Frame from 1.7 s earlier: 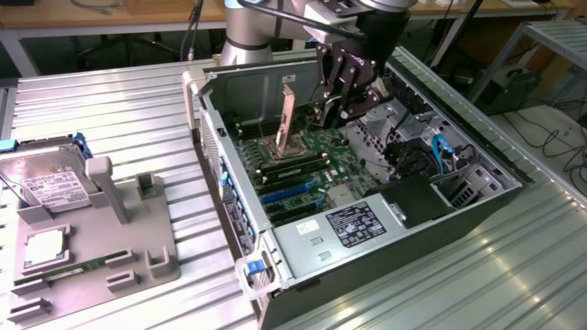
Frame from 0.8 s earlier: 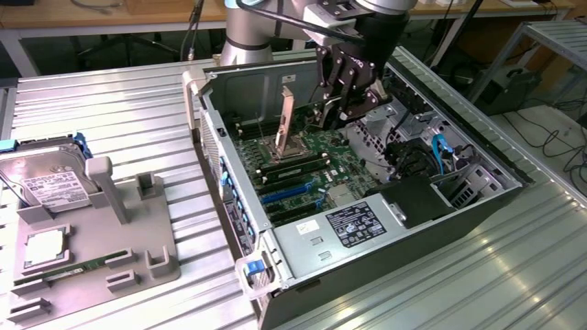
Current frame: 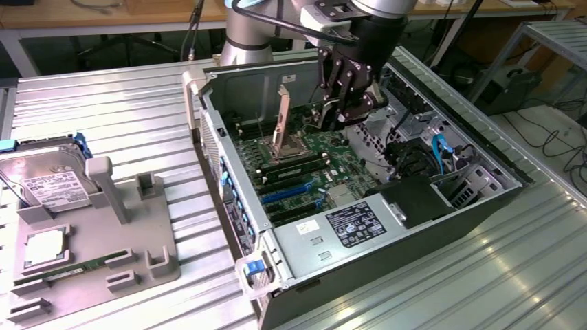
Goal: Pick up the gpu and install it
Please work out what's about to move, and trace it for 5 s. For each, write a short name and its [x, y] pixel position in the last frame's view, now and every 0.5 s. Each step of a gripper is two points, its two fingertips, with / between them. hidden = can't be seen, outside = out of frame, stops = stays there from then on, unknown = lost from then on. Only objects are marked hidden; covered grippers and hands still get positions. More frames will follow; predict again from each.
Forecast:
graphics card with metal bracket: [307, 122] [307, 123] [306, 125] [305, 129] [302, 134] [300, 138] [299, 140] [298, 142] [297, 144] stops
gripper: [329, 121]/[335, 129] [329, 122]/[335, 130] [328, 123]/[334, 132] [327, 127]/[333, 135] [321, 136]/[327, 144] [320, 137]/[326, 145] [319, 139]/[325, 147] [319, 140]/[324, 148] [317, 142]/[323, 150] stops

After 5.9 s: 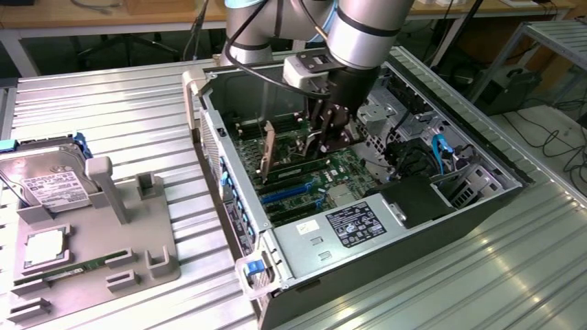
graphics card with metal bracket: [293, 151] [293, 152] [293, 153] [293, 155] [292, 158] [290, 161] [289, 164] [288, 167] [287, 170] [286, 172] [285, 175]
gripper: [313, 148]/[319, 156] [313, 150]/[318, 158] [313, 150]/[318, 158] [314, 152]/[319, 160] [312, 156]/[316, 164] [309, 159]/[314, 167] [307, 162]/[311, 170] [302, 165]/[306, 173] [298, 169]/[302, 177] [295, 172]/[300, 180] [293, 176]/[298, 184]

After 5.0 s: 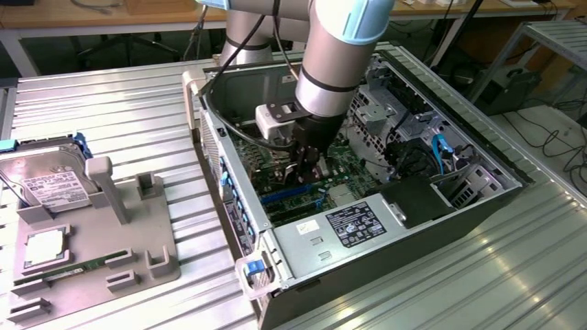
gripper: [293, 176]/[298, 184] [292, 178]/[296, 186] [291, 180]/[296, 188] [289, 182]/[294, 190] stops

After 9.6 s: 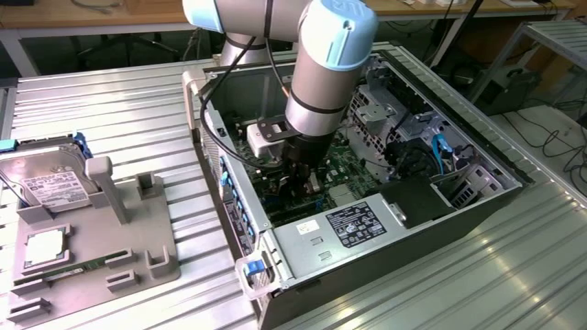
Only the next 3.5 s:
gripper: [286, 191]/[291, 199] [286, 189]/[291, 200] [287, 185]/[293, 196] [289, 176]/[295, 187] [292, 163]/[299, 175] [295, 167]/[296, 170] stops

